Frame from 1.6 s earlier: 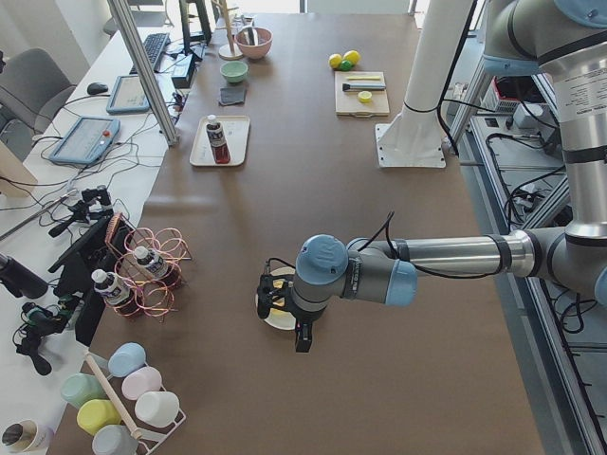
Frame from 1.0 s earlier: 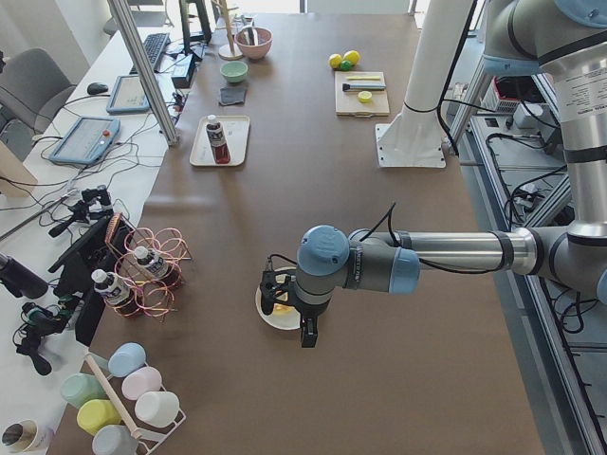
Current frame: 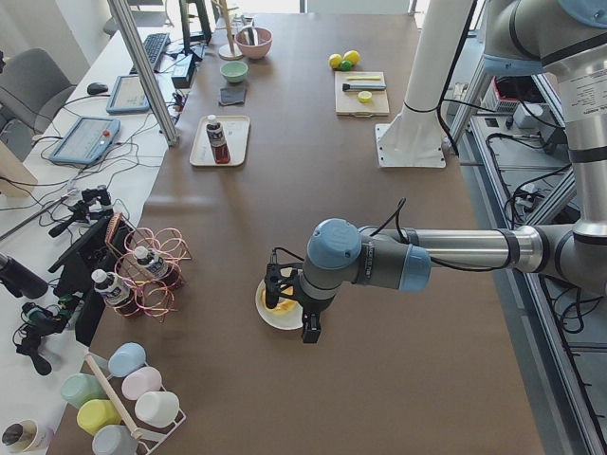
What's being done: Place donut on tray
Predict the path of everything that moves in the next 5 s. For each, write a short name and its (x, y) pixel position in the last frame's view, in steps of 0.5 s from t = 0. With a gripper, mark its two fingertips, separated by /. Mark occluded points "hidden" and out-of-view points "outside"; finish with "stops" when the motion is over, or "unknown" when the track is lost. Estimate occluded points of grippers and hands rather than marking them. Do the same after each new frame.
white plate: (285, 299) (285, 299) (285, 299) (285, 299) (285, 299) (285, 299) (285, 299) (285, 299) (285, 299) (285, 299) (284, 271)
robot's left gripper: (305, 336)/(305, 300) (305, 328)/(306, 292) (305, 326)/(306, 290) (300, 324)/(302, 289) (273, 338)/(278, 306) (269, 348)/(275, 320) (271, 345)/(276, 319) (275, 344)/(279, 321) (277, 343)/(280, 326) (279, 338)/(281, 326) (276, 316)/(276, 312)
robot's right gripper: (295, 2)/outside (295, 1)/outside (296, 3)/outside (299, 10)/(294, 4) (294, 25)/(290, 20) (291, 32)/(288, 27) stops

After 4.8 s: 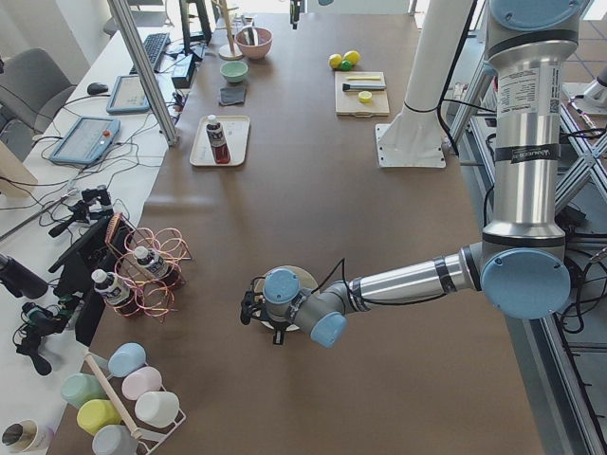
white plate: (285, 299) (282, 242) (278, 185) (279, 143) (284, 117) (287, 107) (287, 104) (286, 103) (286, 103) (279, 103) (276, 104)
yellow glazed donut: hidden hidden hidden hidden (276, 124) (280, 113) (280, 111) (279, 110) (278, 109) (272, 111) (269, 112)
robot's left gripper: (279, 330)/(280, 326) (272, 292)/(272, 290) (268, 226)/(268, 225) (278, 157)/(278, 156) (288, 130)/(288, 129) (290, 123)/(290, 122) (290, 121)/(289, 120) (289, 120)/(289, 119) (289, 118)/(288, 117) (289, 123)/(287, 115) (286, 130)/(280, 110)
robot's right gripper: (292, 32)/(290, 27) (286, 31)/(284, 26) (272, 40)/(273, 36) (267, 57)/(270, 54) (273, 77)/(278, 74) (282, 89)/(287, 86) (283, 90)/(287, 87) (284, 90)/(286, 88) (285, 88)/(285, 88) (285, 89)/(285, 89) (278, 90)/(278, 90)

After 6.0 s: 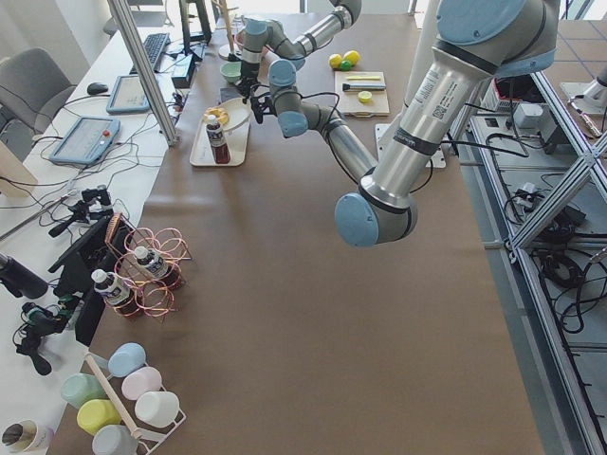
white plate: (228, 115) (222, 126) (222, 128) stops
yellow glazed donut: (216, 117) (211, 124) stops
robot's left gripper: (285, 138)/(278, 117) (284, 139)/(277, 118) (282, 139)/(276, 118) (278, 141)/(271, 120) (269, 152)/(268, 131) (248, 178)/(257, 157) (233, 215)/(246, 192) (237, 261)/(252, 235) (258, 308)/(274, 277) (270, 325)/(285, 293) (271, 323)/(287, 292)
robot's right gripper: (240, 106)/(241, 106) (238, 119)/(239, 119) (237, 121)/(238, 121) (226, 109)/(240, 109) (238, 77)/(249, 73) (253, 48)/(256, 42) (278, 29)/(279, 24) (286, 16)/(286, 9) (284, 10)/(283, 2) stops

